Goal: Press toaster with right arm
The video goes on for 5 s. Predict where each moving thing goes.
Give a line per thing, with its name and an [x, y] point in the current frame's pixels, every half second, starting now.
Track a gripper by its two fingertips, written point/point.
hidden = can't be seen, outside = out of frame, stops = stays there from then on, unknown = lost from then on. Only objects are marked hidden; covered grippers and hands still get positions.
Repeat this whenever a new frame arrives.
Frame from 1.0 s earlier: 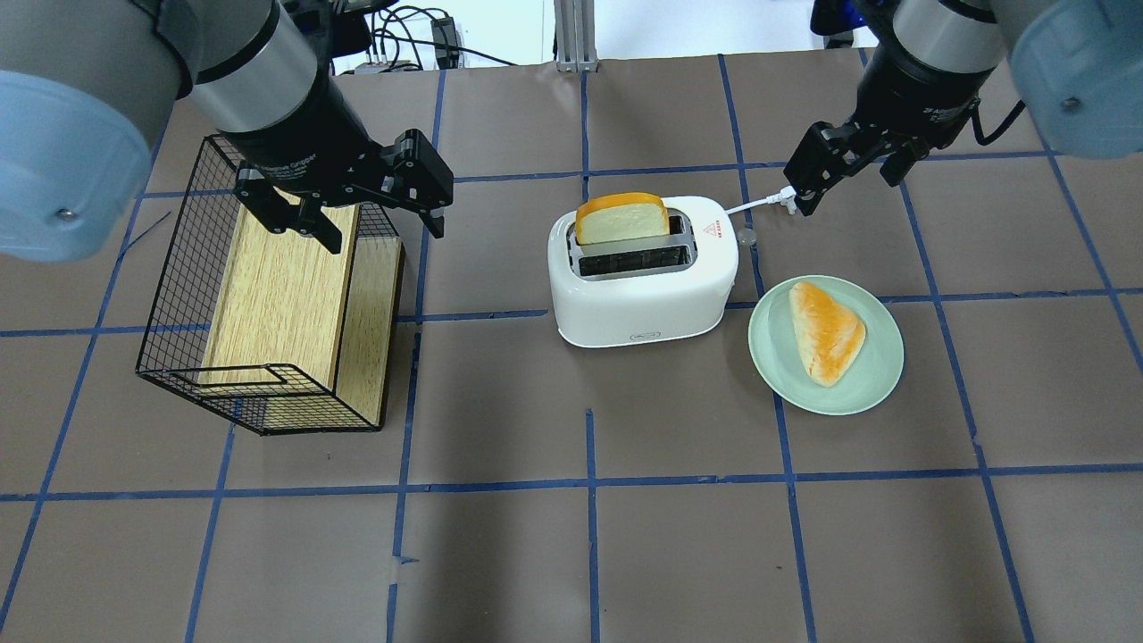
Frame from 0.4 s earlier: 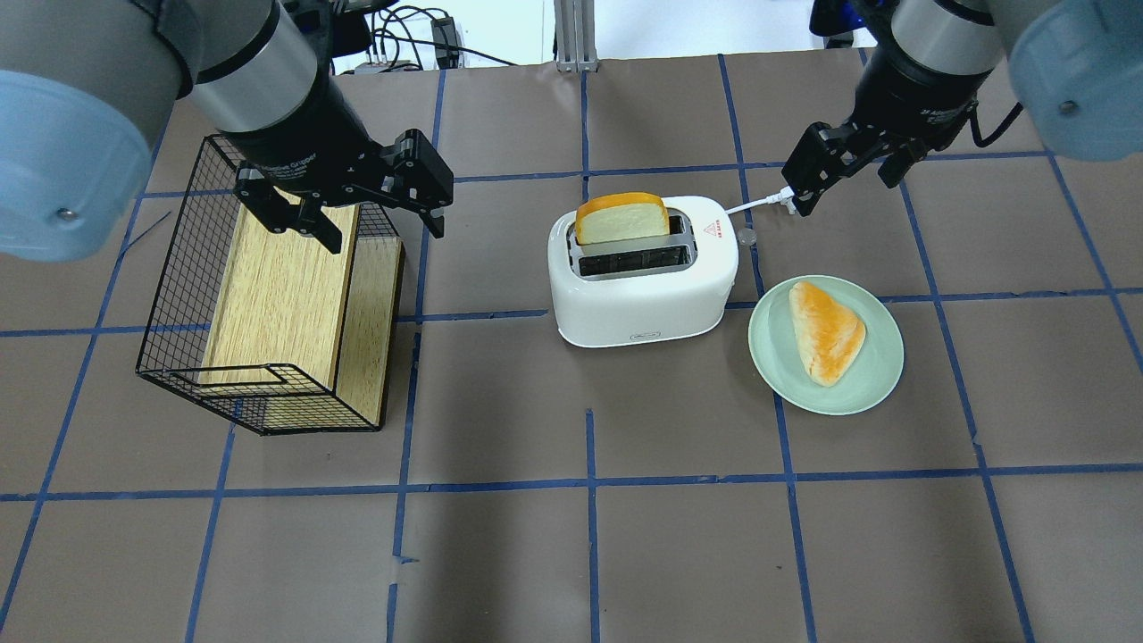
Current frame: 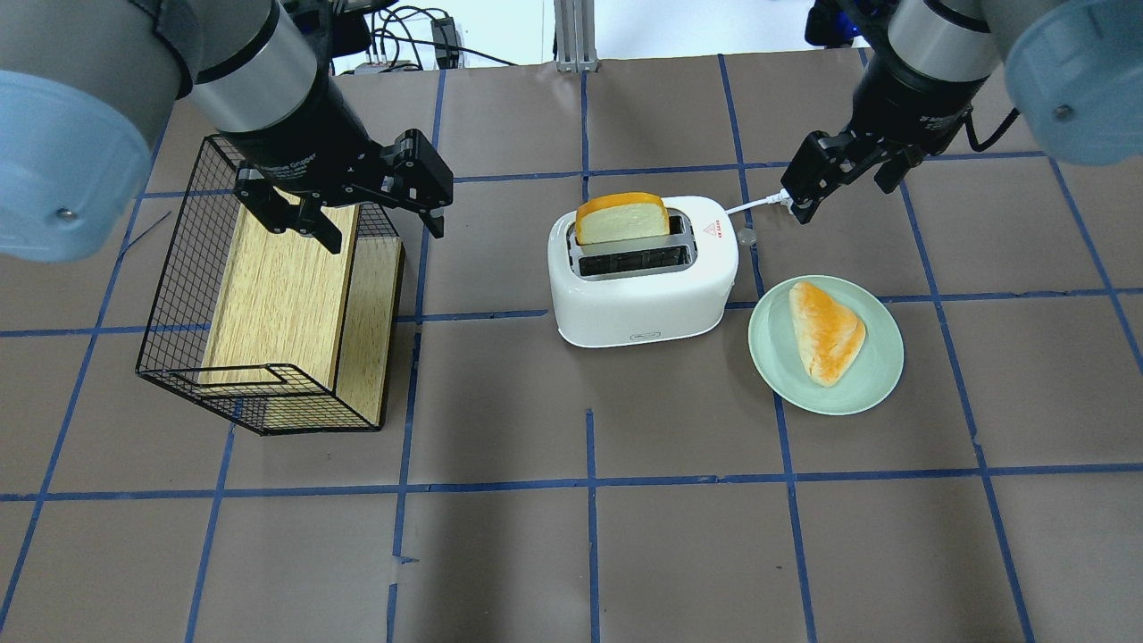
right gripper: [802, 220]/[886, 188] [802, 237]/[820, 229] [795, 229]/[804, 229] [768, 237]/[777, 239] [754, 241]/[763, 242] [749, 247]/[758, 248] [746, 253]/[755, 253] [745, 256]/[754, 256] [748, 247]/[758, 245] [756, 224]/[768, 218] [783, 164]/[864, 142]

